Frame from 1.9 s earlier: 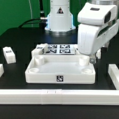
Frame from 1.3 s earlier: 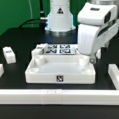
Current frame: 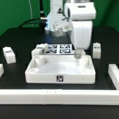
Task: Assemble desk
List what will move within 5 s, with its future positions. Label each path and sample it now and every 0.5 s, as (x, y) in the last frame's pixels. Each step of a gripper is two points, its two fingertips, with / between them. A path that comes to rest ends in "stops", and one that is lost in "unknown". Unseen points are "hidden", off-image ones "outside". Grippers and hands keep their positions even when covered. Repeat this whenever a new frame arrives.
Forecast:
white square tabletop: (60, 69) (60, 69) (60, 69) (61, 70) (63, 72) (66, 77) (74, 79) (79, 81) stops
gripper: (77, 57)/(74, 50) (65, 62)/(64, 55) (66, 66)/(65, 58) (65, 63)/(65, 62) (65, 63)/(65, 62) (68, 67)/(68, 67) (79, 71)/(79, 70) (80, 73)/(80, 69) (79, 67)/(79, 59) (88, 53)/(90, 47) (87, 53)/(91, 48)

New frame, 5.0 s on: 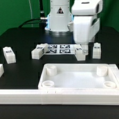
gripper: (87, 53)/(91, 48) (86, 50)/(100, 46) (85, 49)/(103, 46) (89, 48)/(107, 47) (89, 48)/(107, 47) (88, 47)/(106, 47) (88, 49)/(105, 48) (88, 50)/(105, 49) (89, 53)/(106, 52) (93, 54)/(102, 53) (94, 54)/(101, 53)

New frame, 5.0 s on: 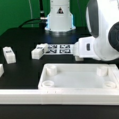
white table leg: hidden (97, 39) (97, 38) (98, 37) (99, 40) (102, 41) (105, 39) (108, 41) (110, 44) (114, 52) (115, 60)
gripper: (94, 54)/(101, 53) (94, 40)/(102, 39) (96, 42)/(104, 41) (95, 33)/(104, 32) (95, 34)/(105, 32) (98, 29)/(108, 28) (99, 27)/(110, 25) (101, 27)/(112, 25) (106, 30)/(117, 28) (112, 37)/outside (112, 46)/outside

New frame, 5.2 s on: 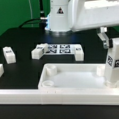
white table leg: (114, 62) (115, 60) (114, 61) (113, 64) (113, 65) (112, 66) stops
gripper: (112, 47)/outside (112, 45)/outside (111, 46)/outside (110, 49)/outside (109, 51)/outside (105, 53)/outside (103, 50)/outside (103, 53)/outside (103, 51)/outside (103, 50)/outside (109, 53)/outside

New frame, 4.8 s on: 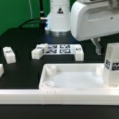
gripper: (104, 53)/outside (110, 52)/outside (109, 52)/outside (108, 51)/outside (110, 51)/outside (109, 50)/outside (106, 50)/outside (103, 52)/outside (103, 54)/outside (110, 53)/outside (109, 53)/outside

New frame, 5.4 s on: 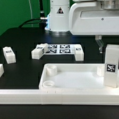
gripper: (107, 53)/outside (107, 52)/(118, 54) (103, 51)/outside (100, 51)/outside (102, 52)/outside (105, 55)/outside (110, 54)/outside (110, 53)/outside (108, 53)/outside (108, 52)/outside (109, 52)/(118, 55)

